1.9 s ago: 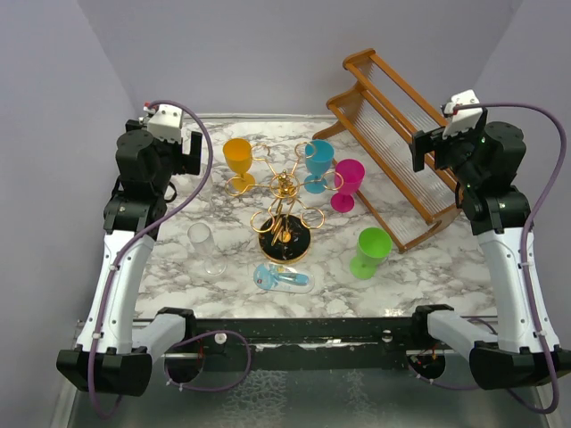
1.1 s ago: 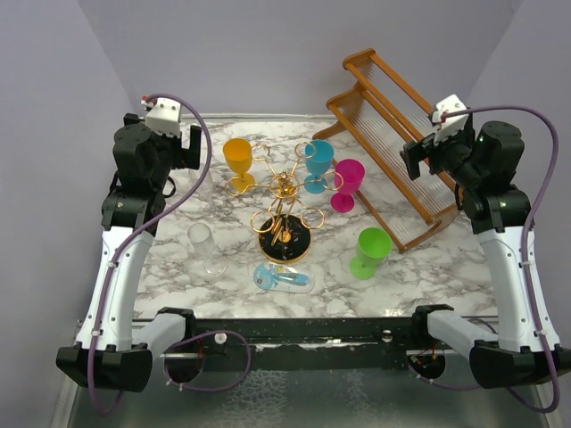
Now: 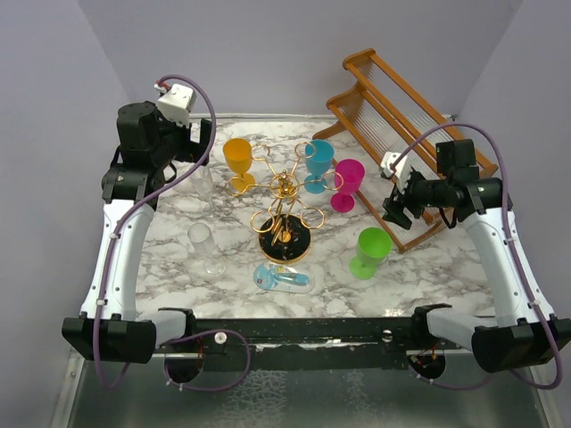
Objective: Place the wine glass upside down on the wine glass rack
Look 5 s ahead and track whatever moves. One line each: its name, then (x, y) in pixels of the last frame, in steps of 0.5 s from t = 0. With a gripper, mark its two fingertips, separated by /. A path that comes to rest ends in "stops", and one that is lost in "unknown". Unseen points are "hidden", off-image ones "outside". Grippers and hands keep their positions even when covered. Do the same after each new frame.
green wine glass: (370, 251) (370, 251) (368, 255) (382, 217) (390, 156) (370, 96) (342, 82) (327, 82) (323, 87) (322, 91) (308, 91)
robot's left gripper: (176, 129)/(211, 141) (178, 131)/(213, 143) (178, 131)/(213, 143) (180, 128)/(215, 141) (197, 103)/(229, 115) (260, 87)/(282, 101) (269, 80)/(290, 90) (275, 80)/(289, 85) (279, 82)/(286, 85) (283, 85)/(284, 85) (268, 79)/(269, 79)
robot's right gripper: (382, 217)/(392, 193) (375, 231)/(379, 216) (371, 235)/(372, 233) (386, 206)/(386, 205) (418, 136)/(419, 135) (395, 83)/(397, 81) (366, 67)/(367, 66) (351, 66)/(353, 64) (348, 71)/(349, 69) (347, 74)/(348, 72) (340, 91)/(364, 63)

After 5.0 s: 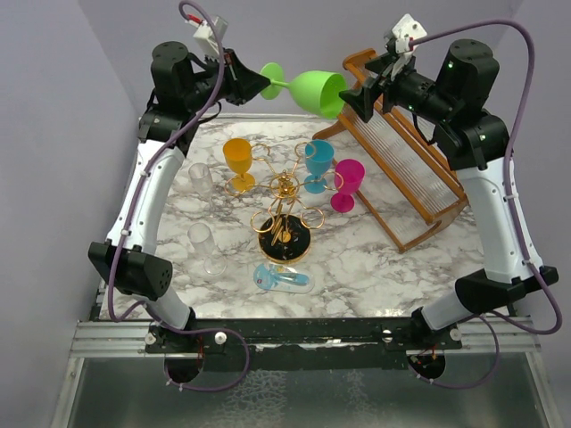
green wine glass: (308, 91) (248, 67) (246, 84) (259, 124) (262, 150) (264, 163) (262, 173) (261, 179) stops
robot's left gripper: (267, 78)/(268, 79) (204, 54)/(205, 55) (212, 55)/(213, 57) (253, 93)/(253, 94) (270, 117)/(270, 118) (279, 130)/(278, 132) (279, 143)/(278, 145) (278, 149)/(277, 150) (275, 150)/(275, 151) (269, 150)/(269, 151) (265, 147)/(265, 148)
robot's right gripper: (340, 91)/(364, 63) (352, 105)/(384, 70) (352, 111)/(381, 76) (354, 117)/(383, 82) (352, 122)/(380, 86) (352, 124)/(380, 88) (352, 127)/(379, 91) stops

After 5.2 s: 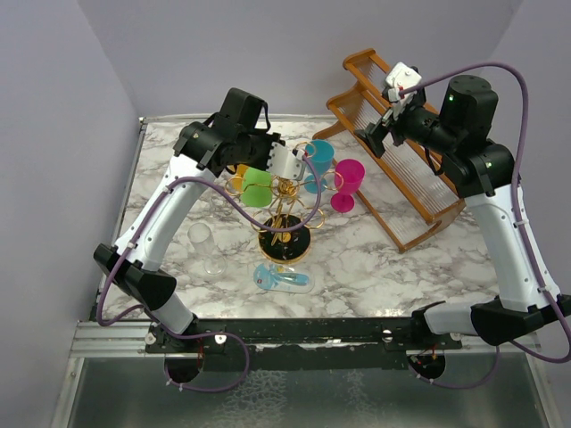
pink wine glass: (347, 184) (347, 184) (347, 184) (347, 184) (347, 184) (347, 184) (347, 184) (345, 185) (353, 178) (368, 129) (354, 95)
robot's left gripper: (265, 146)/(264, 151) (262, 145)/(259, 157) (258, 141)/(255, 157) (251, 150)/(247, 168) (242, 146)/(239, 170) (237, 128)/(244, 162) (238, 116)/(249, 154) (237, 109)/(249, 147) (226, 93)/(247, 132) (230, 83)/(260, 115) (257, 80)/(291, 103)
robot's right gripper: (355, 130)/(381, 94) (354, 133)/(380, 98) (355, 146)/(378, 112) (354, 158)/(375, 125) (350, 165)/(368, 137) (349, 166)/(361, 153) (351, 167)/(358, 160) (354, 168)/(356, 166) (361, 166)/(362, 165) (382, 111)/(383, 110) (376, 73)/(377, 71)

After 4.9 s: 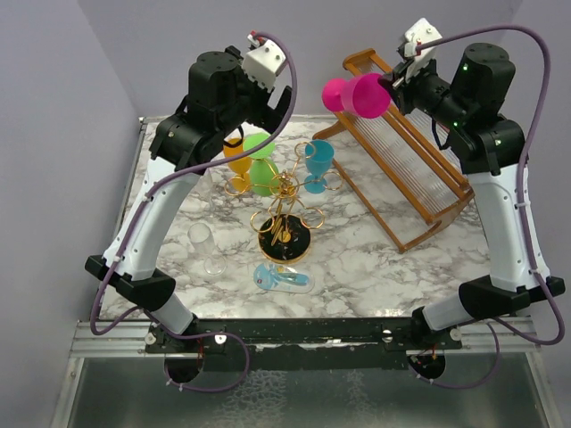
pink wine glass: (358, 95) (339, 91) (333, 94) (330, 98) (321, 98) (289, 78) (249, 57) (281, 70) (333, 110) (338, 153) (334, 170)
robot's left gripper: (252, 81)/(286, 106) (259, 88)/(281, 93) (282, 96)/(291, 98) (288, 98)/(292, 98) (288, 99)/(288, 99) (246, 67)/(246, 67) (188, 35)/(188, 35) (242, 38)/(243, 38) (318, 78)/(318, 78) (334, 122)/(334, 123) (335, 141)/(335, 141)
robot's right gripper: (379, 78)/(380, 77) (365, 72)/(366, 71) (359, 76)/(360, 74) (356, 79)/(357, 78) (353, 85)/(355, 82) (353, 102)/(377, 71) (357, 113)/(384, 79) (382, 105)/(419, 80) (419, 97)/(462, 81) (419, 99)/(461, 82) (415, 101)/(455, 83)

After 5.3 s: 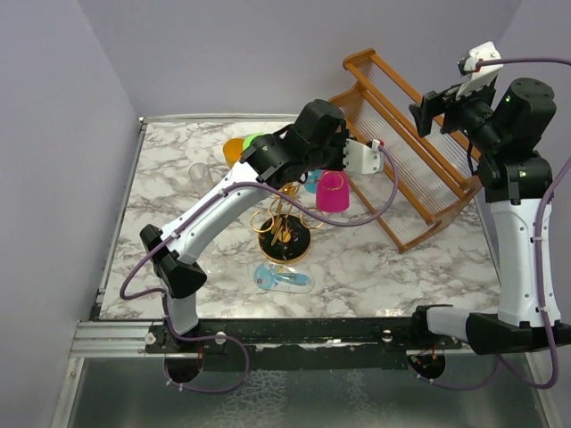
pink wine glass: (332, 179) (319, 182) (311, 181) (309, 181) (308, 179) (307, 177) (306, 173) (302, 167) stops
robot's left gripper: (334, 147)/(334, 147) (322, 150)/(322, 151) (312, 148)/(312, 149) (306, 149)/(306, 149) (302, 146)/(303, 147) (306, 147)/(306, 148) (309, 147)/(311, 156) (315, 148)/(319, 164) (317, 146)/(324, 171) (262, 100)/(284, 137) (219, 99)/(249, 129)
robot's right gripper: (412, 104)/(451, 87) (410, 105)/(449, 87) (409, 107)/(448, 88) (409, 108)/(447, 89) (408, 108)/(446, 90) (407, 110)/(444, 91) (407, 110)/(444, 91) (406, 111)/(443, 92) (401, 110)/(435, 89) (372, 111)/(399, 90) (339, 120)/(361, 101)

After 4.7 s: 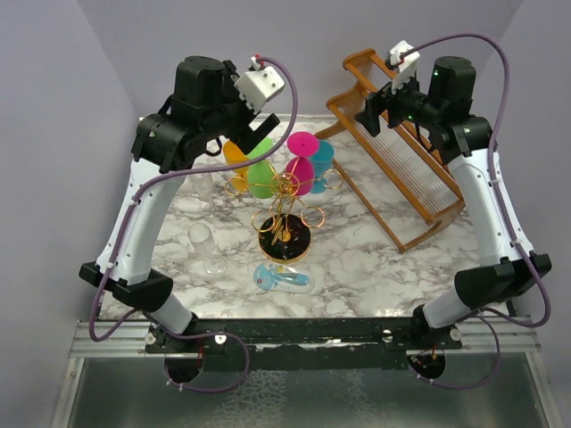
blue wine glass: (318, 164) (318, 164) (318, 164) (318, 164) (319, 156) (328, 125) (350, 85) (357, 78) (350, 84) (346, 89) (342, 93)
robot's left gripper: (237, 98)/(264, 131) (215, 99)/(246, 129) (214, 99)/(245, 129) (216, 102)/(246, 132) (216, 102)/(246, 132) (215, 97)/(247, 126) (213, 88)/(249, 111) (263, 80)/(290, 95) (294, 90)/(310, 96) (304, 96)/(308, 98) (305, 95)/(305, 95)
robot's right gripper: (355, 115)/(381, 94) (333, 125)/(350, 109) (326, 135)/(337, 126) (324, 149)/(330, 144) (326, 140)/(327, 139) (335, 112)/(336, 111) (370, 65)/(372, 64) (384, 61)/(386, 59) (373, 69)/(375, 67) (369, 72)/(370, 71) (370, 73)/(372, 71)

